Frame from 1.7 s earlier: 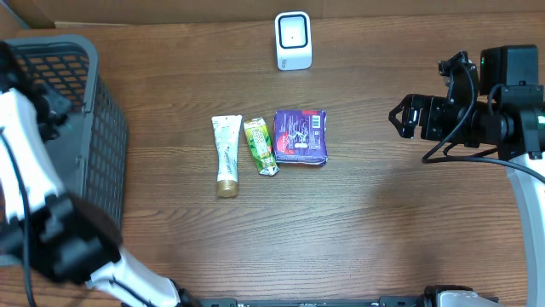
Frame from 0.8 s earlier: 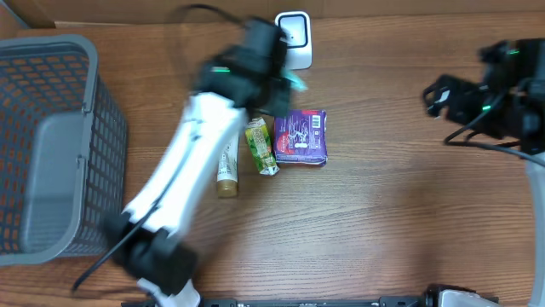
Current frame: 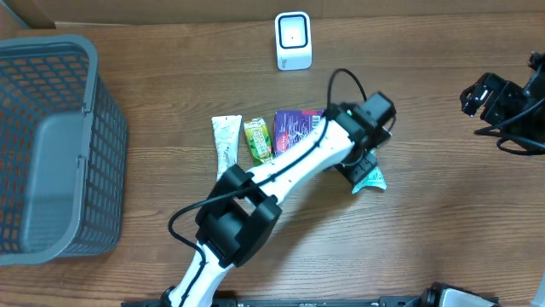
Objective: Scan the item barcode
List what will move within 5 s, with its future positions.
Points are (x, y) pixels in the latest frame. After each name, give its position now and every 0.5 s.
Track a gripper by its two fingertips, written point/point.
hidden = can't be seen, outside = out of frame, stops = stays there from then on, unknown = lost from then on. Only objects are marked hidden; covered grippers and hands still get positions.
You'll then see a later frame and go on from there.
teal wipes packet: (364, 166) (364, 166) (364, 166) (364, 166) (364, 166) (364, 167) (366, 166) (372, 165) (375, 164) (375, 158) (378, 132)
left gripper: (374, 165)/(358, 181) (294, 108)/(287, 125) (230, 60)/(230, 79) (231, 53)/(231, 74) (226, 47)/(227, 69) (213, 41)/(215, 62) (205, 38)/(208, 58) stops
right gripper: (462, 96)/(464, 108) (422, 106)/(426, 114) (390, 118)/(394, 123) (386, 139)/(390, 144) (377, 156)/(381, 160) (360, 166)/(365, 170) (357, 164)/(363, 168) (374, 145)/(381, 148) (383, 140)/(389, 143) (381, 149)/(386, 153) (389, 125)/(394, 128)

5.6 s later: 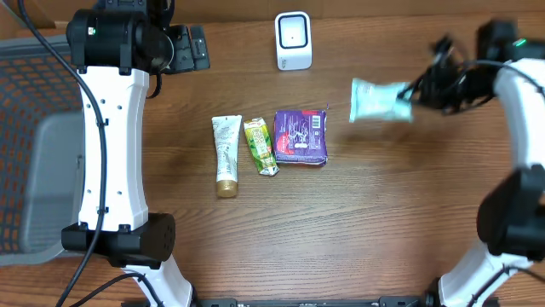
teal wipes packet: (381, 101) (366, 60) (336, 14) hidden (313, 4) (308, 8) (309, 10) hidden (391, 83) (424, 122) (431, 147)
right gripper: (399, 95)/(403, 99) (384, 53)/(387, 56) (337, 15)/(341, 20) outside (310, 3)/(315, 7) (305, 8)/(311, 11) (306, 9)/(312, 13) outside (410, 78)/(413, 84) (435, 113)/(447, 127) (406, 119)/(425, 142)

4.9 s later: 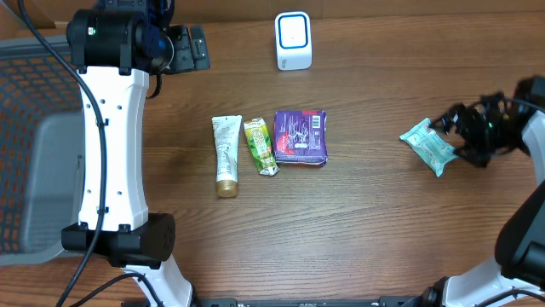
purple pad pack: (301, 136) (301, 136) (301, 136) (313, 130) (334, 119) (334, 119) (334, 118) (333, 109) (316, 76) (327, 71) (336, 61)
right gripper: (431, 125)/(455, 153) (322, 109)/(330, 117) (287, 139)/(302, 146) (292, 146)/(311, 156) (344, 114)/(349, 124) (343, 106)/(350, 113) (340, 122)/(346, 127) (342, 113)/(347, 118) (330, 83)/(335, 90) (339, 79)/(343, 86) (346, 68)/(350, 75)

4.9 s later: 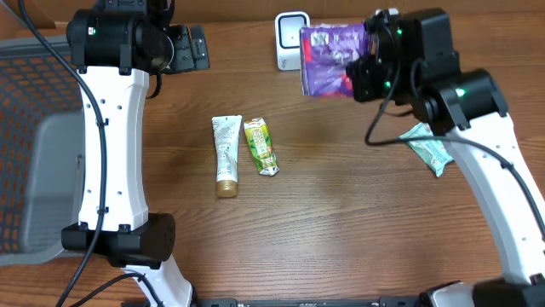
purple pad pack: (336, 61) hidden hidden (314, 11) (301, 10) (317, 12) (385, 31) (448, 86) (464, 120) stops
right gripper: (346, 68)/(350, 75) outside outside (316, 10)/(309, 16) (306, 10)/(298, 16) (319, 8)/(312, 15) (387, 28)/(386, 36) (457, 91)/(461, 97) (475, 127)/(486, 140) (410, 122)/(423, 138) (305, 113)/(315, 124)

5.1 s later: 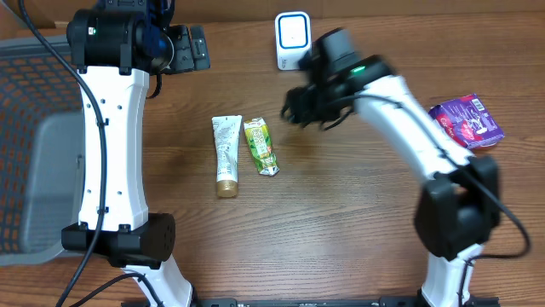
green snack pouch: (261, 147) hidden hidden (266, 146) (336, 131) (330, 140) (330, 140) (330, 140) (330, 141) (331, 141) (344, 142)
right gripper: (284, 111)/(294, 121) (261, 149)/(273, 154) (256, 163)/(273, 159) (261, 166)/(277, 159) (324, 154)/(337, 150) (310, 169)/(328, 165) (317, 157)/(333, 157) (324, 144)/(339, 148) (331, 132)/(344, 139) (330, 135)/(341, 141) (337, 145)/(349, 145)

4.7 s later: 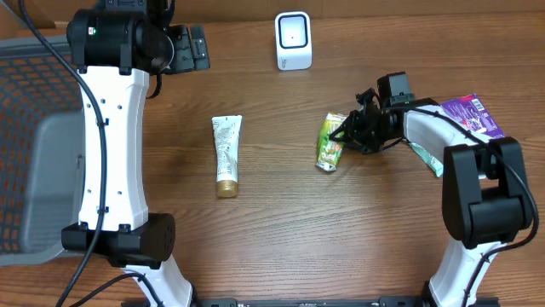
green snack pouch: (331, 142) (352, 142) (355, 139) (358, 141) (361, 143) (364, 145) (361, 145) (354, 152) stops
right gripper: (330, 136)/(340, 142) (341, 151)/(356, 148) (328, 153)/(341, 141) (340, 152)/(352, 145) (352, 150)/(363, 149) (364, 148)/(374, 153) (347, 160)/(361, 151) (325, 184)/(330, 154) (303, 180)/(320, 177) (359, 127)/(374, 133) (366, 173)/(390, 182)

